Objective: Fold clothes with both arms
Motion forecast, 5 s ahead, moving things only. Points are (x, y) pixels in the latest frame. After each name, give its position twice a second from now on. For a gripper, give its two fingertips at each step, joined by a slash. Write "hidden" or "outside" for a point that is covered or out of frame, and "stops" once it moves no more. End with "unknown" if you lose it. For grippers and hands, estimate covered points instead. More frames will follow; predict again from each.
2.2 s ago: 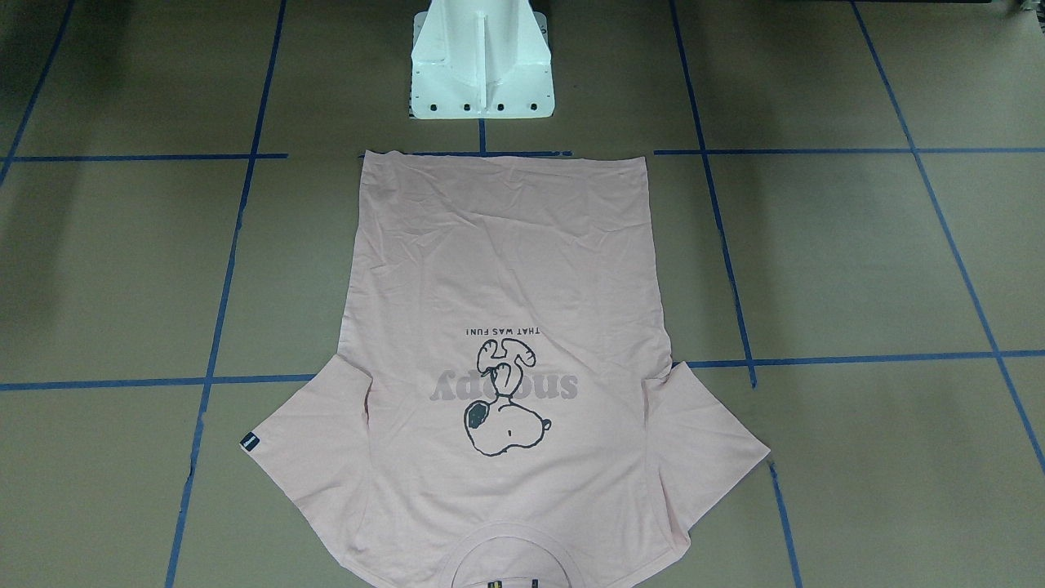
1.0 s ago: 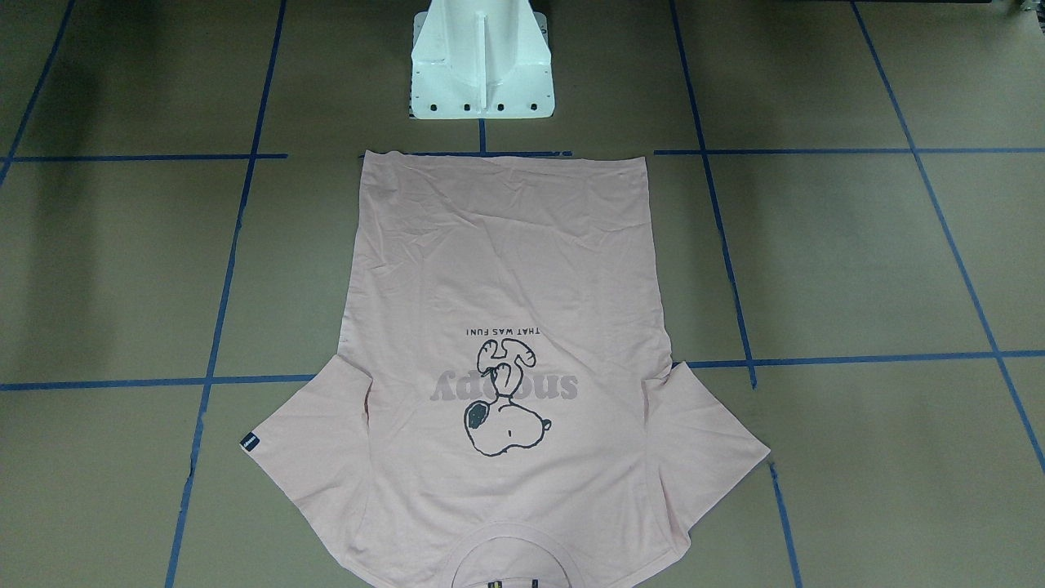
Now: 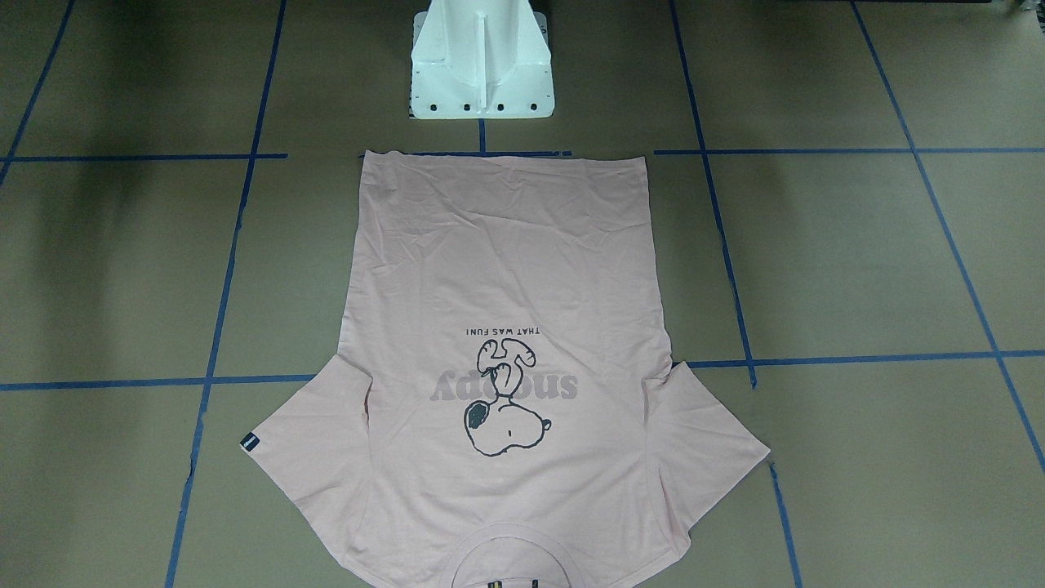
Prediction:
robot's right gripper: outside (21, 379)/outside (197, 419)/(130, 423) (242, 445)/(199, 444) (264, 450)/(226, 449) (268, 449)/(231, 447) (265, 450)/(236, 448) (257, 451)/(255, 451) (311, 450)/(310, 450) (383, 449)/(381, 449) (403, 444)/(399, 444)

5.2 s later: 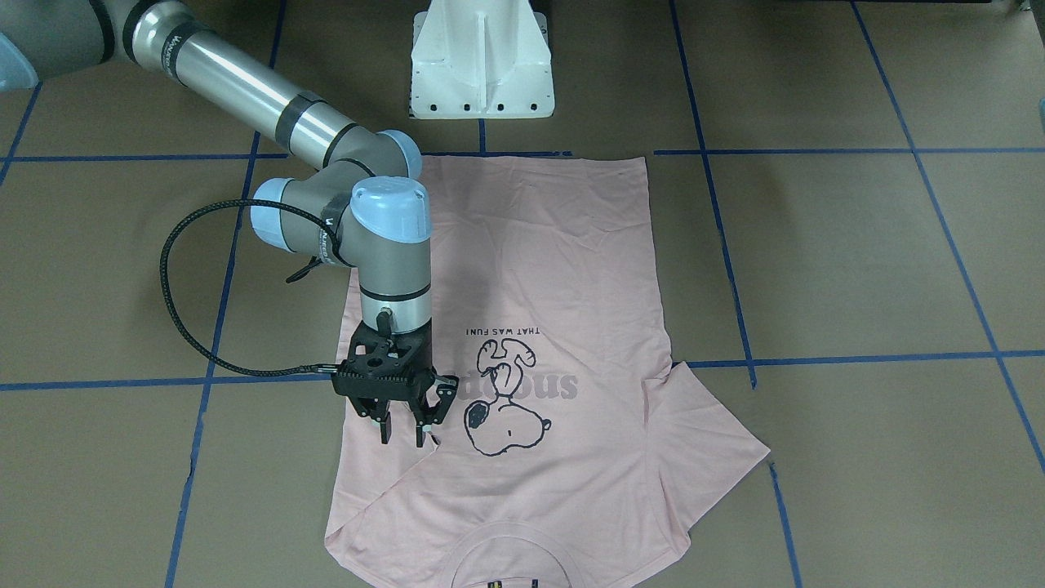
robot's left gripper: outside outside/(973, 336) (921, 403)/(857, 383) (828, 449)/(787, 445) (796, 462)/(757, 460) (781, 458)/(748, 456) (770, 456)/(748, 454) (753, 455)/(753, 455) (720, 454)/(719, 454) (650, 444)/(650, 444) (632, 458)/(631, 458)
robot's right gripper: (419, 445)/(390, 442) (393, 447)/(318, 451) (177, 426)/(89, 447) (93, 413)/(3, 440) stops

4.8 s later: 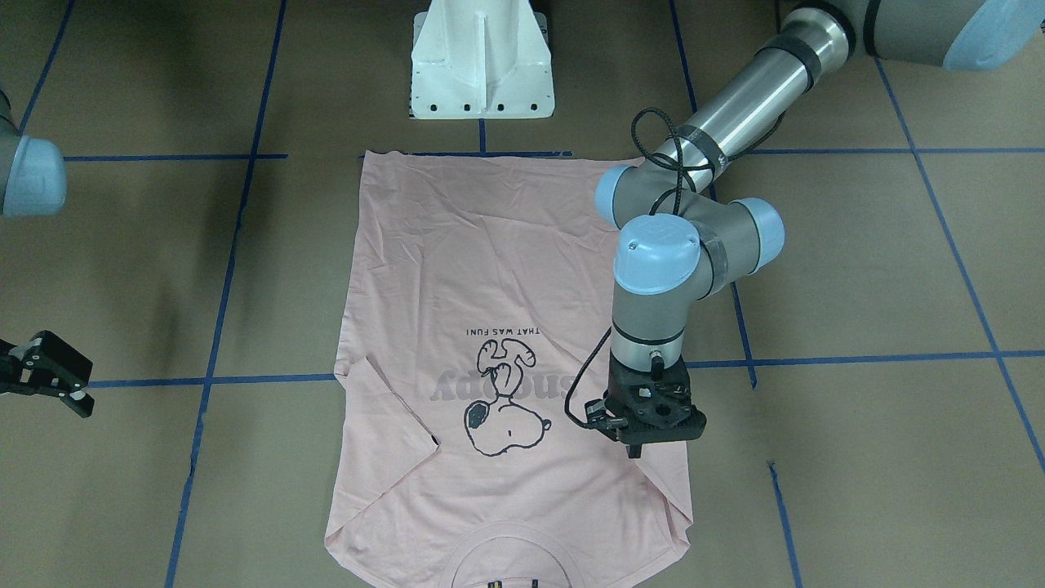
robot's left gripper: (634, 454)/(633, 454) (633, 452)/(612, 453) (658, 374)/(594, 366) (655, 270)/(596, 253) (654, 194)/(602, 184) (645, 165)/(607, 162) (650, 165)/(618, 163) (647, 168)/(624, 167) (646, 168)/(627, 168) (640, 168)/(631, 168) (634, 167)/(633, 167)
robot's right gripper: (87, 413)/outside (96, 409)/(8, 434) (223, 335)/(150, 352) (354, 214)/(297, 223) (380, 154)/(332, 160) (382, 147)/(333, 153) (382, 148)/(333, 154) (382, 148)/(334, 154) (382, 148)/(334, 154) (382, 148)/(334, 154) (384, 154)/(342, 157)

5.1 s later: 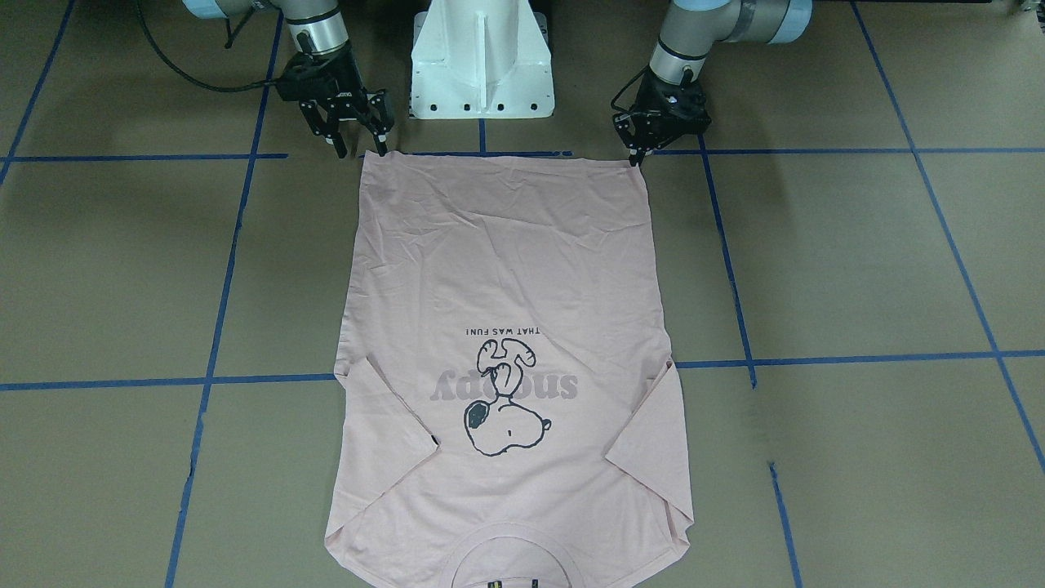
pink Snoopy T-shirt: (508, 382) (508, 382) (508, 382) (507, 380) (503, 373) (499, 366) (488, 274) (488, 285) (493, 329) (497, 342) (501, 354)
robot's left gripper: (633, 167)/(632, 167) (632, 167)/(631, 167) (632, 167)/(631, 167) (633, 169)/(632, 169) (625, 165)/(624, 165) (612, 117)/(611, 117) (611, 5)/(610, 5) (605, 100)/(604, 100) (642, 228)/(641, 228) (663, 306)/(662, 306) (686, 390)/(685, 390)
robot's right gripper: (384, 156)/(345, 158) (389, 167)/(359, 167) (386, 167)/(363, 167) (383, 165)/(367, 165) (374, 164)/(373, 164) (355, 106)/(354, 106) (320, 29)/(319, 29) (356, 96)/(355, 96) (342, 244)/(340, 244) (325, 339)/(324, 339) (321, 418)/(319, 417)

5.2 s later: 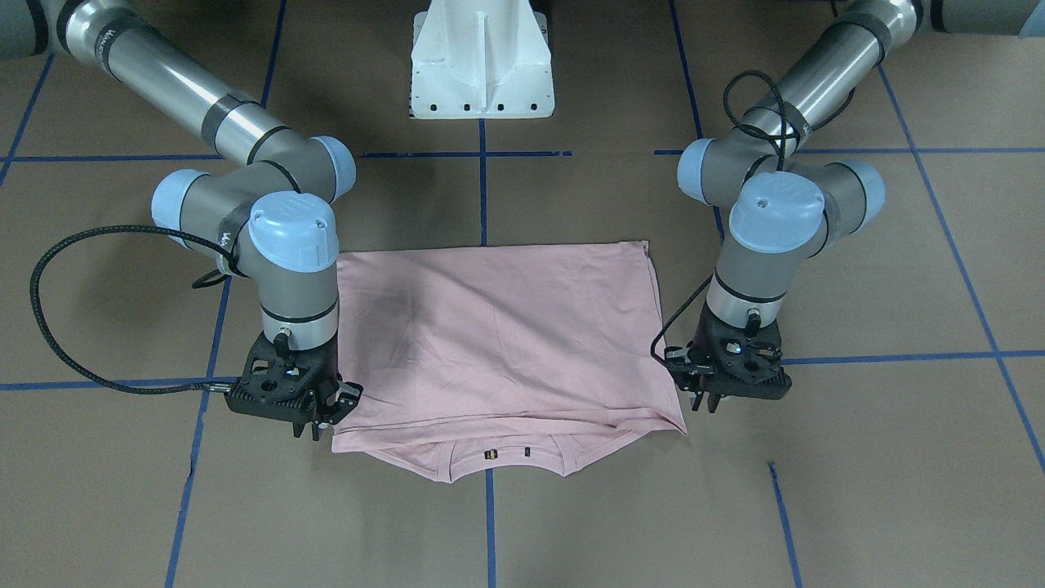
pink Snoopy T-shirt: (503, 359) (503, 359) (503, 359) (503, 359) (503, 359) (503, 359) (515, 363) (563, 377) (589, 396) (602, 419) (612, 438)
robot's left gripper: (703, 408)/(697, 407) (741, 403)/(678, 393) (711, 302)/(653, 290) (655, 244)/(620, 239) (652, 243)/(622, 241) (645, 248)/(627, 247) (645, 251)/(645, 251) (732, 318)/(731, 318) (790, 461)/(789, 460) (818, 529)/(796, 526) (898, 519)/(823, 498)
robot's right gripper: (315, 435)/(307, 434) (336, 428)/(274, 425) (338, 399)/(268, 401) (345, 392)/(275, 394) (346, 391)/(277, 393) (344, 391)/(275, 393) (344, 390)/(275, 392) (344, 388)/(276, 390) (346, 390)/(278, 391) (352, 389)/(283, 391) (434, 393)/(374, 389)

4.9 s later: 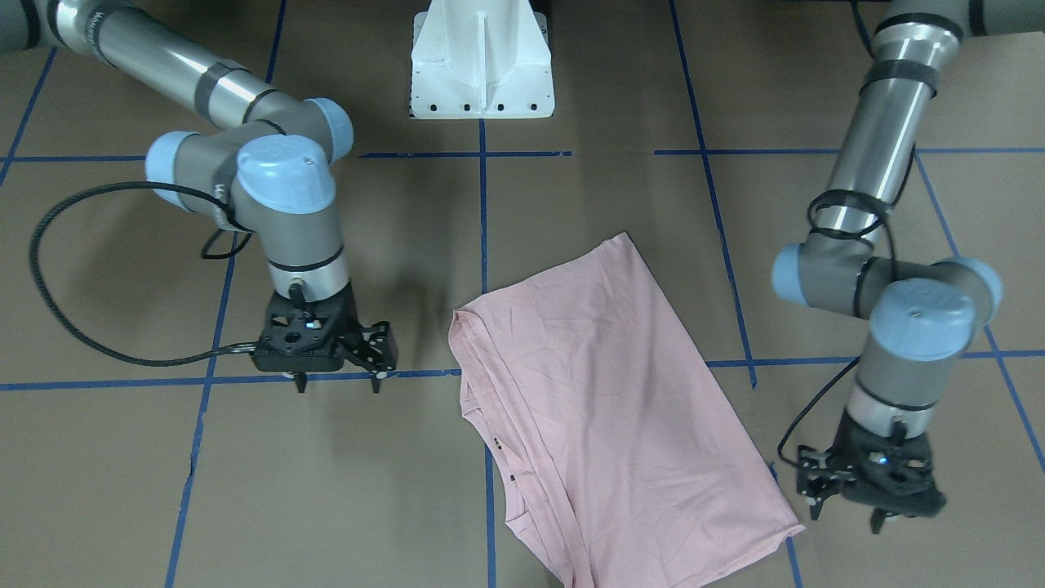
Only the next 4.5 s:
pink Snoopy T-shirt: (612, 438) (612, 438) (612, 438) (612, 438) (612, 438) (610, 437) (582, 423) (535, 391) (487, 356) (487, 356)
robot's left gripper: (891, 522)/(823, 503) (902, 514)/(824, 491) (902, 513)/(825, 490) (903, 513)/(824, 490) (901, 512)/(823, 489) (898, 512)/(821, 489) (888, 510)/(812, 488) (876, 506)/(800, 484) (824, 480)/(752, 460) (701, 333)/(641, 318)
robot's right gripper: (414, 393)/(351, 389) (496, 395)/(455, 390) (496, 390)/(462, 386) (487, 387)/(459, 384) (480, 387)/(462, 385) (474, 383)/(474, 383) (432, 350)/(432, 350) (389, 260)/(389, 260) (383, 229)/(362, 231) (368, 197)/(313, 209)

